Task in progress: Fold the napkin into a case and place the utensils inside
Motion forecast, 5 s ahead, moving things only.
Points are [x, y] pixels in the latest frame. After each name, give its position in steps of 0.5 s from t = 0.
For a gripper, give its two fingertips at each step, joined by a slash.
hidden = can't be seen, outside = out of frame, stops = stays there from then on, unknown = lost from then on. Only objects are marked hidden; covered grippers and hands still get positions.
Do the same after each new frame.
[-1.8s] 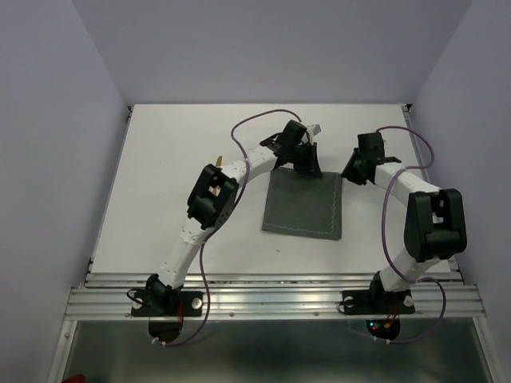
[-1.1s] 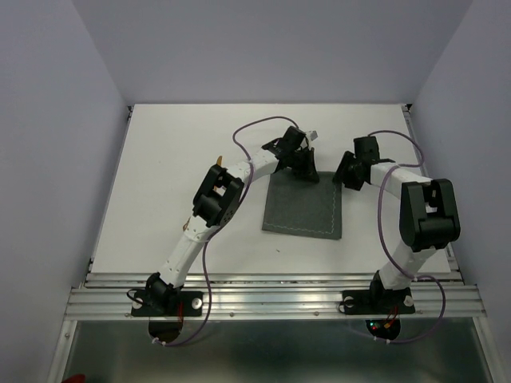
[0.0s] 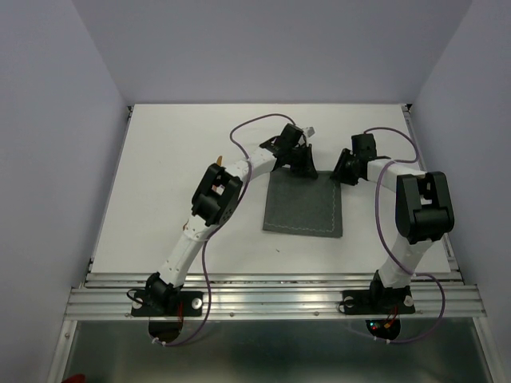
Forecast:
robot's right gripper: [332, 176]/[340, 180] [331, 175]/[340, 180] [330, 175]/[340, 179] [330, 175]/[340, 179] [330, 175]/[340, 180] [330, 175]/[340, 180] [329, 174]/[339, 180] [328, 174]/[339, 180] [328, 174]/[338, 180] [325, 174]/[336, 180] [322, 172]/[332, 176]

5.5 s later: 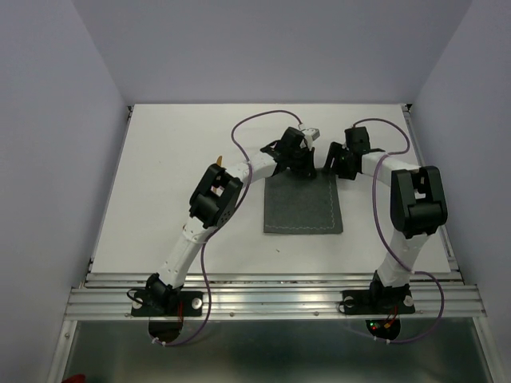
dark grey napkin: [302, 202] [301, 202] [300, 202] [299, 202] [297, 202] [296, 202] [295, 203] [294, 203] stops
robot's left gripper: [315, 175]/[315, 175] [305, 170]/[305, 170] [305, 172]/[305, 172] [305, 172]/[305, 172] [305, 172]/[305, 172] [305, 172]/[305, 172] [304, 172]/[304, 172] [300, 175]/[300, 175] [301, 174]/[301, 174] [301, 174]/[301, 174] [291, 175]/[291, 175]
robot's right gripper: [323, 171]/[338, 176] [322, 170]/[337, 174] [316, 171]/[329, 174] [319, 173]/[319, 173] [310, 171]/[310, 171] [306, 171]/[306, 171] [316, 170]/[316, 170] [318, 169]/[318, 169] [310, 171]/[310, 171] [303, 177]/[303, 177] [302, 173]/[302, 173]

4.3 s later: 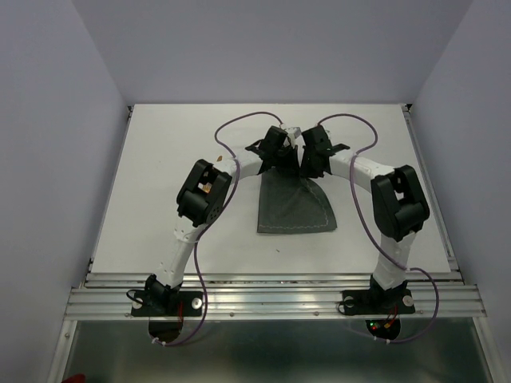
robot's left gripper: [301, 174]/[301, 174] [297, 171]/[297, 171] [281, 185]/[281, 185] [281, 185]/[281, 185] [281, 185]/[281, 185] [281, 185]/[281, 185] [278, 185]/[278, 185] [277, 178]/[279, 178] [276, 191]/[288, 189] [274, 194]/[281, 193] [273, 191]/[279, 190]
robot's right gripper: [304, 174]/[304, 174] [302, 173]/[302, 173] [302, 173]/[302, 173] [303, 174]/[303, 174] [302, 172]/[302, 172] [298, 172]/[298, 172] [298, 171]/[298, 171] [305, 176]/[305, 176] [310, 179]/[310, 179] [313, 180]/[320, 184] [325, 173]/[347, 183]

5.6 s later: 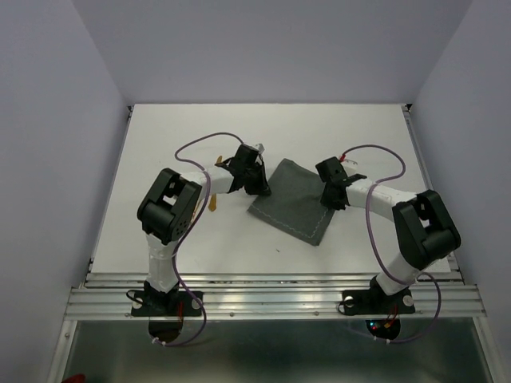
robot's left gripper: [270, 193]/[270, 193] [264, 200]/[264, 200] [297, 154]/[297, 154] [304, 166]/[304, 166] [301, 171]/[301, 171] stops
robot's right gripper: [329, 204]/[331, 204] [321, 189]/[324, 190] [326, 174]/[334, 177] [320, 170]/[332, 175] [320, 173]/[330, 178] [315, 172]/[325, 177] [312, 169]/[325, 176] [314, 169]/[326, 175] [320, 173]/[320, 173] [316, 172]/[317, 172] [305, 166]/[306, 167]

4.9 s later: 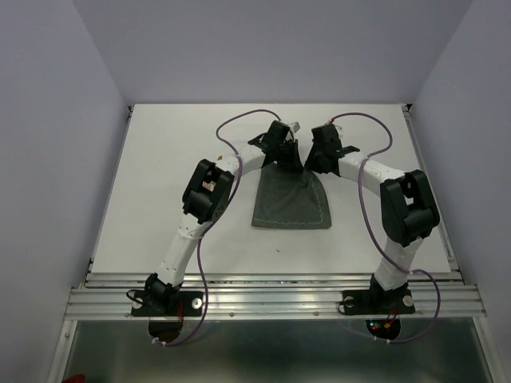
robot's left gripper: [302, 171]/[302, 171] [301, 170]/[301, 170] [296, 172]/[296, 172] [279, 178]/[279, 178] [279, 198]/[295, 198] [294, 208]/[314, 212] [299, 210]/[320, 218] [310, 210]/[328, 218] [313, 213]/[313, 213] [302, 202]/[302, 202] [299, 211]/[299, 211]
robot's right gripper: [306, 166]/[307, 167] [302, 170]/[303, 170] [304, 170]/[305, 170] [311, 173]/[312, 174] [316, 180]/[317, 181] [316, 181]/[316, 181] [320, 184]/[321, 185] [320, 184]/[321, 185] [321, 184]/[321, 185] [321, 184]/[322, 185] [319, 188]/[327, 195]

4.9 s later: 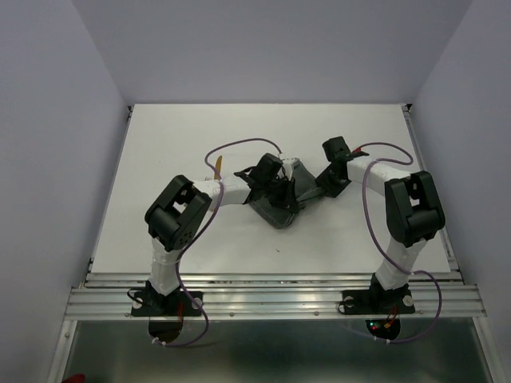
robot's left gripper: [299, 210]/[299, 210] [299, 212]/[299, 212] [300, 211]/[300, 211] [299, 212]/[299, 213] [286, 205]/[297, 205] [271, 191]/[271, 191] [269, 199]/[269, 199] [271, 200]/[271, 200] [284, 198]/[298, 199] [297, 204]/[313, 203] [298, 210]/[314, 209]
robot's right gripper: [320, 188]/[328, 195] [316, 184]/[328, 195] [315, 187]/[323, 194] [318, 187]/[318, 187] [321, 184]/[321, 184] [319, 183]/[319, 183] [311, 180]/[311, 180] stops

